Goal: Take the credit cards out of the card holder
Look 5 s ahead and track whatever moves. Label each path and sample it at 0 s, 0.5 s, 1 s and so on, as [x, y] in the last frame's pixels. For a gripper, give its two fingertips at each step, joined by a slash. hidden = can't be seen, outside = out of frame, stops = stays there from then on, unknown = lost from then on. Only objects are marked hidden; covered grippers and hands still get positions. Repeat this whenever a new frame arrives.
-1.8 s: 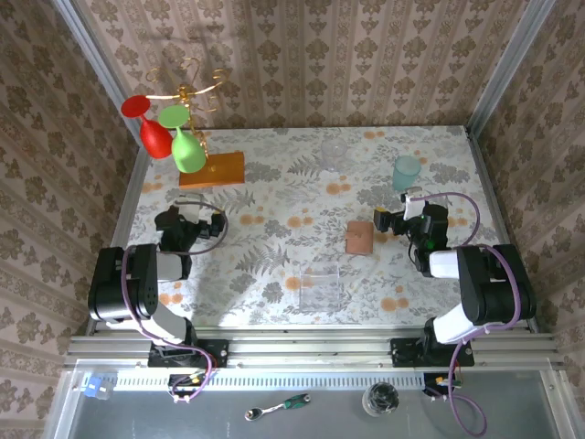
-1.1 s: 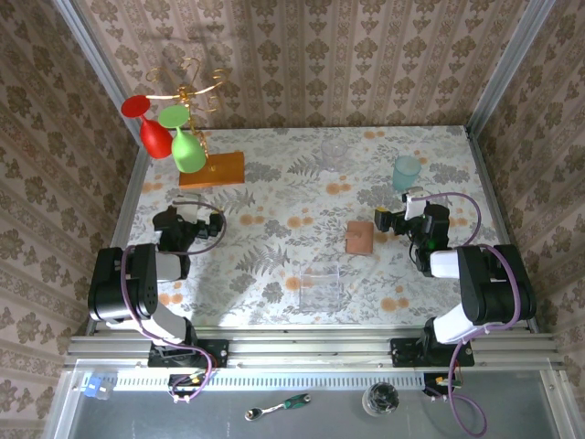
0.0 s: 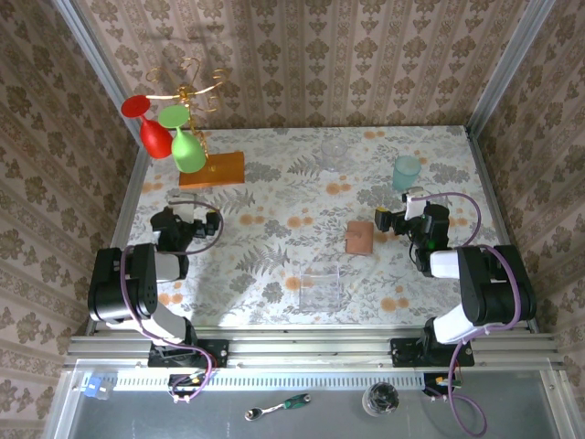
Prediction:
clear plastic tray: [320, 289] [320, 289] [320, 289] [320, 289] [320, 289] [320, 289] [320, 289] [320, 289] [319, 287] [316, 275] [312, 241]
robot's left gripper: [183, 205]/[213, 208] [174, 202]/[206, 202] [169, 204]/[202, 198] [175, 215]/[208, 209] [179, 223]/[211, 219] [176, 225]/[209, 220] stops
robot's right gripper: [380, 207]/[409, 201] [380, 200]/[410, 194] [362, 211]/[389, 209] [357, 243]/[377, 245] [348, 263]/[364, 264] [336, 262]/[346, 262] [335, 269]/[343, 269] [337, 268]/[341, 268] [336, 268]/[340, 268] [333, 256]/[335, 256] [330, 220]/[332, 220]

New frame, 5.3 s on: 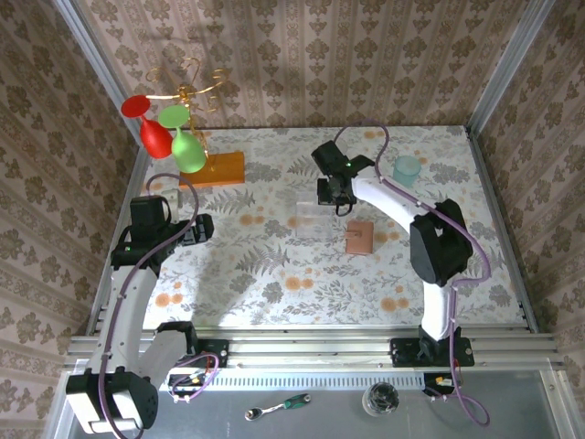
clear plastic tray: [314, 219] [312, 215] [311, 210] [310, 205] stops
brown leather card holder: [359, 238] [359, 238] [359, 238] [359, 238] [359, 238] [359, 238] [362, 240] [368, 249] [371, 257] [362, 260] [347, 261]
robot's right gripper: [331, 198]/[333, 198] [327, 190]/[329, 190] [327, 183]/[330, 184] [327, 182]/[331, 182] [348, 203]/[356, 203] [348, 215]/[371, 215] [351, 224]/[376, 223] [368, 234]/[393, 235] [376, 244]/[400, 246] [372, 259]/[394, 264] [346, 269]/[367, 273]

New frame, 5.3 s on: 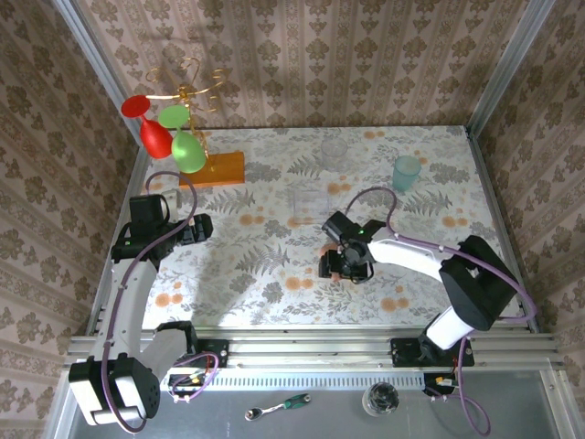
brown leather card holder: [338, 262] [336, 259] [336, 259] [324, 259] [312, 259] [303, 260] stops
robot's left gripper: [173, 229]/[205, 223] [173, 229]/[205, 223] [173, 229]/[205, 223] [173, 229]/[205, 223] [173, 229]/[205, 223] [176, 229]/[208, 222] [208, 234]/[237, 226] [238, 244]/[262, 236] [244, 248]/[265, 239] stops
robot's right gripper: [326, 275]/[347, 277] [305, 262]/[326, 263] [323, 251]/[351, 253] [324, 256]/[348, 258] [305, 254]/[328, 255] [297, 255]/[319, 256] [298, 250]/[319, 249] [303, 252]/[316, 251] [303, 256]/[313, 255] stops

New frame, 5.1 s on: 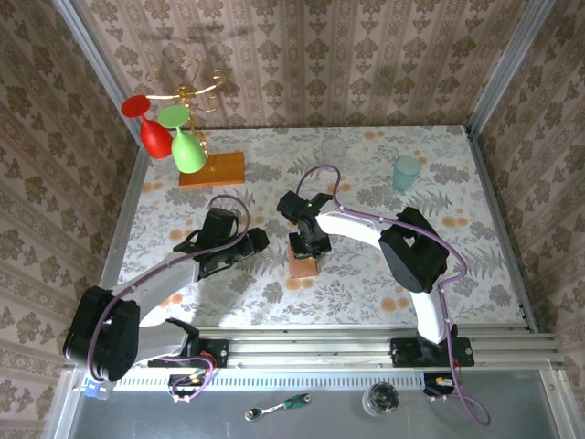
robot's left gripper: [248, 248]/[266, 240] [256, 251]/[273, 244] [256, 249]/[273, 241] [256, 248]/[273, 240] [256, 248]/[273, 240] [257, 247]/[275, 239] [259, 248]/[276, 241] [259, 248]/[276, 240] [258, 247]/[276, 240] [258, 239]/[277, 232] [254, 234]/[272, 227]
robot's right gripper: [305, 258]/[308, 257] [304, 256]/[310, 255] [309, 249]/[318, 248] [302, 252]/[321, 249] [311, 256]/[327, 254] [323, 253]/[334, 253] [316, 256]/[321, 256] [316, 257]/[320, 258] [323, 255]/[325, 255] [328, 247]/[330, 247] [317, 243]/[319, 243]

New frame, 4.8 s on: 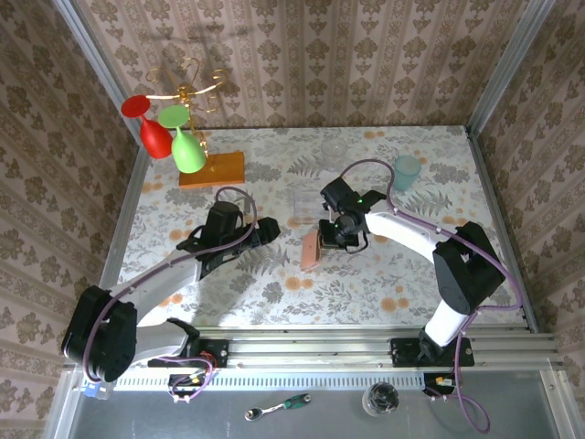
robot's left gripper: [258, 234]/[277, 227] [254, 237]/[270, 230] [261, 245]/[271, 240] [275, 245]/[280, 243] [283, 249]/[284, 248] [282, 252]/[283, 252] [280, 255]/[281, 255] [279, 259]/[279, 259] stops
robot's right gripper: [324, 246]/[325, 246] [312, 242]/[313, 242] [316, 244]/[317, 244] [343, 250]/[344, 249] [343, 256]/[345, 255] [335, 257]/[337, 257] [335, 259]/[336, 259] [335, 259]/[336, 259] [338, 257]/[341, 257] [343, 258]/[356, 257] [348, 258]/[363, 258]

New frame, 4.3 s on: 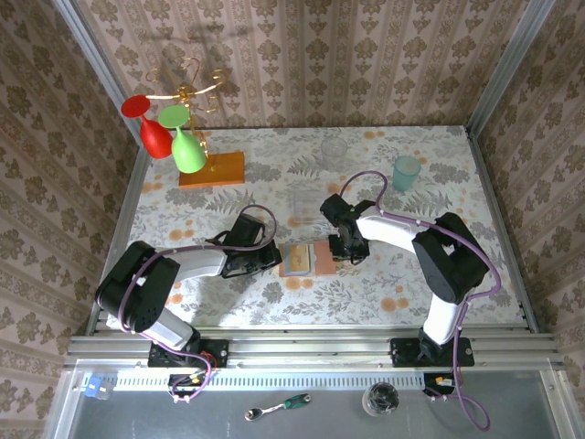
robot's left gripper: [279, 260]/[280, 260] [279, 260]/[280, 260] [279, 260]/[280, 260] [279, 254]/[279, 253] [285, 249]/[286, 249] [290, 254]/[290, 254] [290, 257]/[290, 256] [290, 257]/[290, 256] [290, 257]/[290, 256] [290, 256]/[290, 256] [292, 252]/[293, 252]
robot's right gripper: [340, 257]/[349, 257] [348, 258]/[363, 258] [348, 258]/[360, 258] [345, 246]/[358, 246] [319, 240]/[330, 241] [303, 252]/[314, 254] [300, 255]/[308, 257] [302, 256]/[308, 257] [305, 256]/[312, 257] [309, 255]/[316, 257] [312, 254]/[318, 256]

